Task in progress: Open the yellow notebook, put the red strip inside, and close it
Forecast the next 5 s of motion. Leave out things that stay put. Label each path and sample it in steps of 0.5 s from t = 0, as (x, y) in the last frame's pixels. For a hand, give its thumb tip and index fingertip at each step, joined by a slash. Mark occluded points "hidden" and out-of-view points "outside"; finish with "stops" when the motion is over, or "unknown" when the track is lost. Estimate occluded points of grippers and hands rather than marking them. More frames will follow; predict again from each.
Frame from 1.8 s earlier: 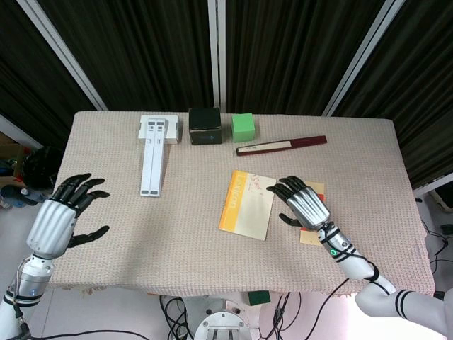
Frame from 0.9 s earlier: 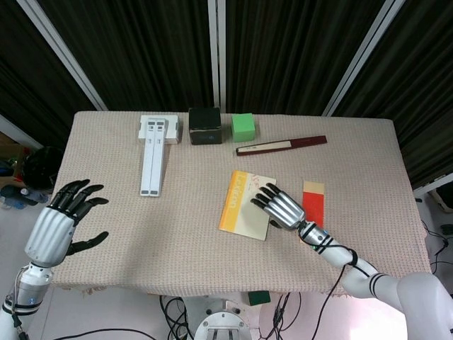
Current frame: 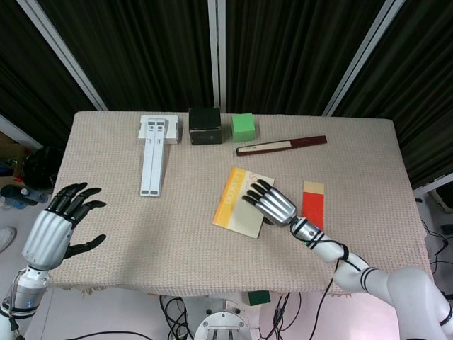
yellow notebook: (243, 202) (241, 200) (238, 197) (234, 193) (232, 192) (231, 192) (230, 191) (229, 189) (236, 198) (257, 213) (259, 216)
left robot hand: (105, 236)/(106, 204) (105, 236)/(106, 205) (104, 237)/(105, 206) (103, 238)/(104, 207) (103, 239)/(103, 208) (103, 241)/(104, 209) (102, 242)/(103, 211) (102, 243)/(103, 212) (103, 244)/(104, 213) (109, 244)/(111, 213) (110, 242)/(113, 212)
right robot hand: (260, 217)/(242, 197) (258, 215)/(242, 193) (253, 211)/(240, 191) (247, 206)/(237, 192) (244, 207)/(237, 197) (243, 209)/(236, 200) (239, 206)/(231, 196) (237, 204)/(231, 194) (244, 210)/(239, 203) (264, 220)/(258, 216) (246, 225)/(238, 224)

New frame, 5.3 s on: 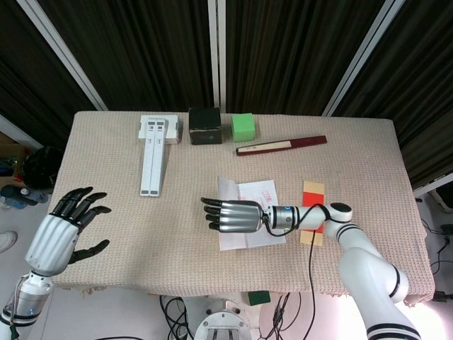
yellow notebook: (250, 214) (239, 215) (235, 215) stops
red strip with tan ends: (312, 213) (312, 213) (312, 213) (312, 213) (312, 213) (312, 213) (312, 213) (311, 212) (306, 209) (272, 207) (250, 209)
right robot hand: (219, 225)/(210, 227) (196, 223)/(181, 222) (206, 212)/(183, 201) (277, 209)/(257, 193) (314, 220)/(300, 208) (309, 222)/(297, 213) (309, 220)/(299, 212) (307, 218)/(296, 212) (302, 216)/(292, 210) (269, 215)/(259, 212) (247, 218)/(237, 216)

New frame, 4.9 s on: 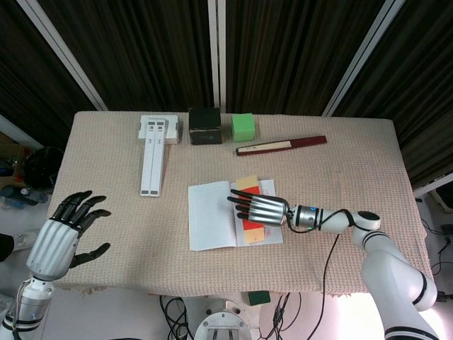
red strip with tan ends: (251, 209) (249, 211) (248, 213) (246, 213) (246, 213) (243, 214) stops
right robot hand: (248, 217)/(237, 215) (246, 220)/(236, 217) (245, 221)/(234, 217) (246, 220)/(230, 214) (246, 213)/(228, 203) (239, 211)/(219, 200) (236, 213)/(216, 203) (240, 214)/(219, 203) (238, 230)/(216, 221) (235, 244)/(213, 239) (232, 246)/(208, 242)

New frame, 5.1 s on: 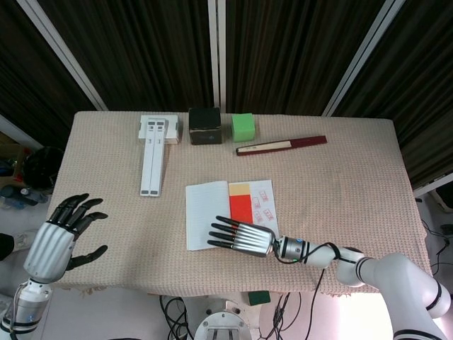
yellow notebook: (231, 215) (231, 215) (231, 215) (231, 215) (231, 214) (231, 213) (230, 212) (229, 211) (228, 209) (231, 205) (236, 203)
red strip with tan ends: (241, 216) (241, 215) (241, 214) (241, 214) (241, 214) (240, 213) (240, 212) (239, 211) (239, 210) (240, 208) (244, 206)
left robot hand: (107, 246)/(108, 216) (106, 246)/(106, 216) (105, 246)/(106, 216) (107, 247)/(108, 216) (105, 249)/(105, 218) (104, 249)/(104, 218) (103, 249)/(102, 218) (101, 249)/(101, 218) (100, 250)/(99, 219) stops
right robot hand: (231, 246)/(207, 242) (229, 245)/(206, 240) (230, 244)/(207, 238) (230, 240)/(208, 231) (208, 246)/(187, 240) (196, 243)/(177, 237) (196, 242)/(177, 237) (195, 240)/(176, 234) (193, 234)/(175, 227) (198, 228)/(180, 220) (203, 225)/(186, 214)

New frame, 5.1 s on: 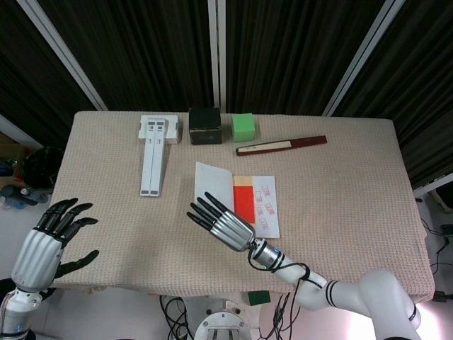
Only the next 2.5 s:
yellow notebook: (236, 203) (241, 203) (249, 203) (252, 205) stops
left robot hand: (98, 251)/(98, 221) (96, 251)/(95, 221) (98, 251)/(97, 221) (90, 246)/(89, 216) (80, 241)/(78, 210) (67, 249)/(63, 218)
right robot hand: (205, 224)/(187, 213) (207, 223)/(183, 211) (231, 226)/(200, 209) (270, 218)/(246, 194) (311, 207)/(299, 176) (383, 232)/(386, 195)

